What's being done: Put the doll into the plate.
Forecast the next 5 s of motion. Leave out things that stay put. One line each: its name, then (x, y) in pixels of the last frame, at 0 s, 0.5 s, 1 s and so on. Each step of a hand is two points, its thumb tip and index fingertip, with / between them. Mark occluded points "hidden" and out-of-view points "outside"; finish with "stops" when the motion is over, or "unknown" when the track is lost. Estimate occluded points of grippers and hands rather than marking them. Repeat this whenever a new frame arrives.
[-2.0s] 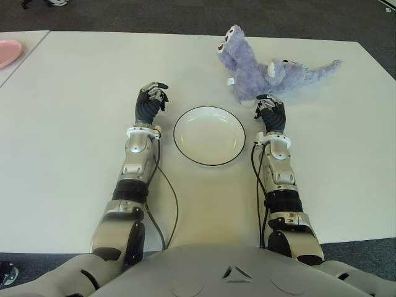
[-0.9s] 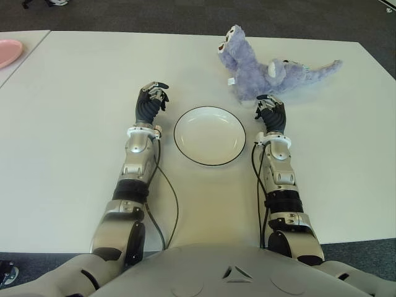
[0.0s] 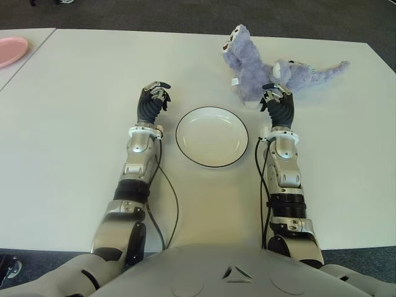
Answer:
right robot hand: (264, 95)/(262, 87) (272, 82)/(270, 74) (278, 76)/(277, 67) (285, 70)/(285, 61) (286, 70)/(285, 60) (283, 71)/(285, 55) (276, 73)/(284, 44) (275, 80)/(281, 51) (276, 81)/(279, 56) (279, 78)/(281, 56) (280, 76)/(283, 54)

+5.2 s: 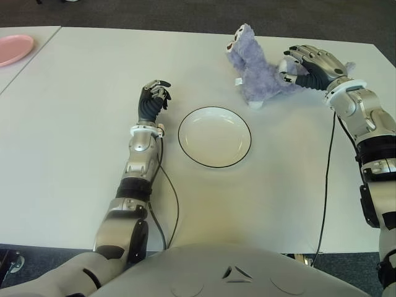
purple plush rabbit: (272, 71) (273, 70) (274, 70) (272, 71) (268, 73) (264, 74) (262, 73) stops
right robot hand: (281, 75)/(284, 53) (282, 73)/(285, 53) (281, 74)/(284, 55) (275, 78)/(279, 59) (266, 80)/(271, 62) (260, 80)/(264, 64) (256, 81)/(260, 64) (255, 82)/(258, 65) (255, 84)/(257, 66) (252, 83)/(256, 66) (256, 76)/(260, 62)

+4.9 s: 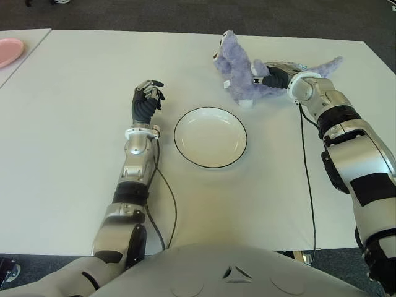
purple plush rabbit: (260, 73) (261, 72) (261, 72) (261, 72) (263, 72) (264, 74) (267, 75) (269, 75) (271, 74) (273, 74) (274, 74)
right robot hand: (253, 80)/(260, 64) (262, 67)/(262, 56) (267, 59)/(265, 52) (262, 61)/(260, 54) (257, 71)/(255, 59) (253, 79)/(254, 65) (255, 85)/(258, 67) (257, 86)/(261, 67) (260, 87)/(264, 66) stops

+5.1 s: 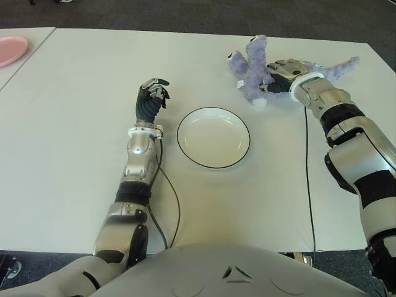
purple plush rabbit: (275, 74) (280, 73) (285, 72) (287, 71) (288, 70) (290, 68) (292, 63) (293, 57) (286, 49) (280, 40) (264, 39)
right robot hand: (260, 87)/(267, 67) (271, 81)/(275, 66) (278, 78)/(280, 65) (280, 75)/(284, 64) (283, 73)/(286, 62) (287, 69)/(291, 58) (295, 63)/(298, 51) (302, 55)/(304, 41) (298, 43)/(301, 27) (295, 31)/(298, 14) (280, 26)/(281, 7)

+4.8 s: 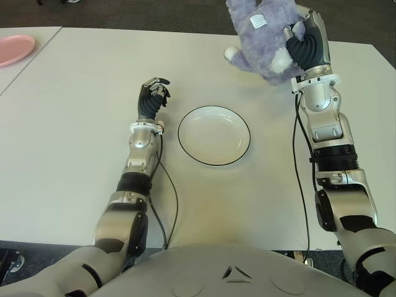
purple plush rabbit: (272, 38) (252, 40) (233, 45) (216, 55) (206, 68) (204, 81) (204, 94) (205, 102) (209, 107) stops
right robot hand: (288, 27)/(290, 8) (269, 26)/(268, 5) (251, 31)/(248, 7) (235, 43)/(230, 18) (225, 58)/(218, 35) (220, 74)/(212, 52) (216, 90)/(207, 69) (213, 99)/(203, 81) (212, 108)/(202, 90) (212, 111)/(202, 93) (212, 112)/(202, 94)

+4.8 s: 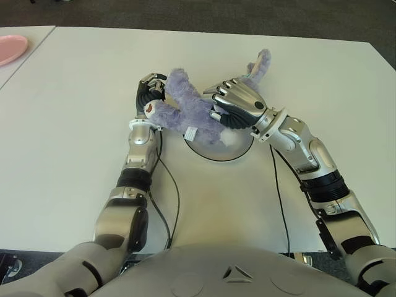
purple plush rabbit: (210, 110) (210, 110) (213, 115) (218, 120) stops
right robot hand: (212, 112)/(203, 93) (213, 112)/(201, 95) (210, 117)/(191, 84) (210, 124)/(196, 86) (212, 125)/(197, 86) (216, 120)/(200, 83) (222, 110)/(204, 77) (236, 86)/(220, 57) (257, 72)/(249, 41) (279, 59)/(279, 25) (299, 58)/(309, 24)

